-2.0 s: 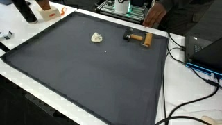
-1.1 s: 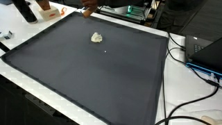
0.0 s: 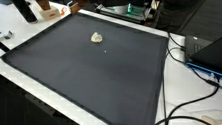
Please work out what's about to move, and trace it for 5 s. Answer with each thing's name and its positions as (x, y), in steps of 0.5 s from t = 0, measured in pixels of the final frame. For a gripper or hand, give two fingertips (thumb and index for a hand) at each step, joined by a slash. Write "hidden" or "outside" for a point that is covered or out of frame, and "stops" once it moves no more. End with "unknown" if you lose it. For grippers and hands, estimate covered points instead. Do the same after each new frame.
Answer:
wooden roller with black grip block: (74, 2) (75, 1) (75, 1) (75, 1) (75, 1) (75, 3) (75, 9) (81, 14) (86, 17) (87, 17) (88, 18)
human hand: (79, 5)/(75, 2) (113, 9)/(107, 6) (195, 18)/(190, 18) outside outside outside outside outside outside outside outside
gripper: outside outside outside outside outside outside outside (75, 5)/(81, 4) (80, 8)/(86, 7) (82, 10)/(87, 9) (83, 10)/(86, 9)

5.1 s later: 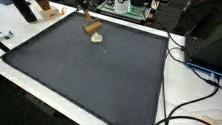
wooden roller with black grip block: (88, 18) (90, 15) (92, 12) (98, 12) (99, 18) (100, 25) (103, 27) (106, 30) (106, 31) (105, 30) (103, 28)
gripper: (83, 10)/(86, 9) (83, 8)/(86, 8) outside/(90, 3) outside/(99, 5) (96, 9)/(102, 16) (100, 15)/(105, 22) (106, 20)/(111, 27) (108, 22)/(114, 29) (108, 22)/(114, 29) (106, 21)/(112, 28) (100, 20)/(109, 25)

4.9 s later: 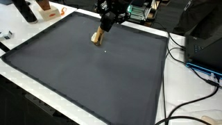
wooden roller with black grip block: (103, 30) (102, 21) (101, 13) (100, 5) (101, 4) (102, 14) (99, 19) (96, 24) (93, 27) (89, 27) (87, 27)
white dough lump: (97, 38) (97, 38) (97, 38) (97, 38) (97, 38) (97, 38) (95, 39) (93, 39) (91, 40) (88, 42) (87, 42)
gripper: (101, 20)/(109, 25) (97, 12)/(107, 14) outside outside outside (98, 6)/(104, 3) (95, 19)/(100, 16) (94, 21)/(99, 17) (89, 21)/(94, 19) (85, 21)/(91, 19) (83, 21)/(89, 18)

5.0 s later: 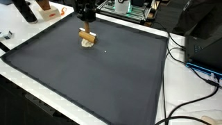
wooden roller with black grip block: (87, 27) (86, 29) (84, 31) (86, 30) (90, 28) (88, 24) (85, 13) (82, 11) (80, 14) (81, 18) (82, 22)
gripper: (83, 21)/(89, 18) (82, 23)/(87, 20) (80, 24)/(86, 22) (82, 24)/(88, 21) (86, 24)/(91, 20) (84, 18)/(89, 14) outside outside (70, 3)/(78, 2) (73, 11)/(79, 9) (74, 14)/(78, 11)

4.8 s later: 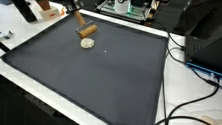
wooden roller with black grip block: (82, 21) (83, 23) (85, 26) (89, 31) (93, 35) (95, 36) (96, 36) (93, 34) (88, 31) (81, 27) (79, 22)
gripper: (74, 13)/(78, 10) (75, 17)/(78, 14) (78, 19)/(81, 15) (83, 24)/(86, 20) (86, 30)/(89, 27) (88, 32)/(90, 28) (88, 32)/(90, 29) (87, 30)/(88, 26) (80, 24)/(81, 21) (75, 16)/(77, 17) (74, 11)/(77, 15)

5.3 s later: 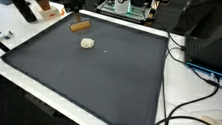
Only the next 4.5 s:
wooden roller with black grip block: (78, 17) (73, 18) (72, 18) (73, 19) (73, 20) (74, 21) (75, 21) (76, 22) (77, 23) (74, 24)
gripper: (73, 6)/(76, 12) (70, 7)/(72, 14) (69, 9)/(70, 17) (71, 10)/(73, 18) (71, 11)/(73, 19) (71, 12)/(74, 20) (71, 12)/(75, 20) (72, 13)/(77, 21) (72, 13)/(78, 21) (68, 14)/(77, 20)

